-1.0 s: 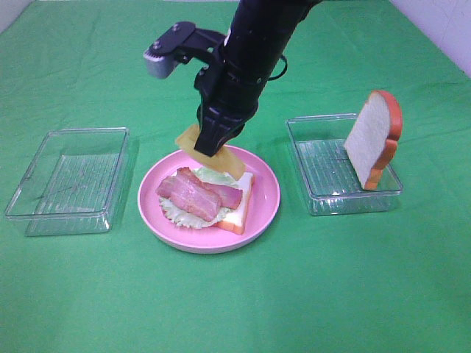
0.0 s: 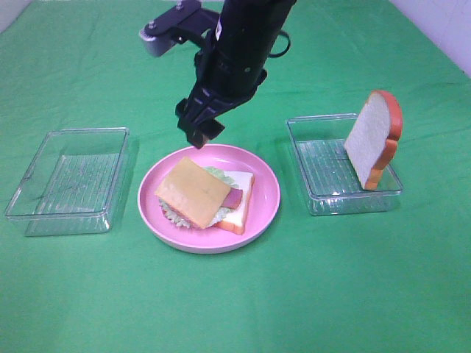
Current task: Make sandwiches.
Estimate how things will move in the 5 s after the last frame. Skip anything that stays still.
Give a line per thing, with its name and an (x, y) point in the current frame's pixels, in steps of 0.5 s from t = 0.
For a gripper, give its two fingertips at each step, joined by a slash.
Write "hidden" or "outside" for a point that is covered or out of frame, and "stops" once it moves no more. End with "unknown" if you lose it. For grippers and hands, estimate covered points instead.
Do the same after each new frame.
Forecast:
white bread slice: (373, 139) (373, 139) (373, 139) (370, 140) (360, 121) (313, 95) (236, 98) (196, 148) (191, 164) (194, 171) (196, 178)
black robot gripper: (196, 146)/(213, 136) (309, 80)/(361, 56) (333, 107)/(384, 95) (355, 126)/(394, 122) (367, 109)/(383, 105) (330, 81)/(346, 83) (261, 83)/(274, 96) (215, 135)/(228, 147) (241, 139)/(266, 144) (285, 130)/(324, 127) (328, 120)/(382, 110)

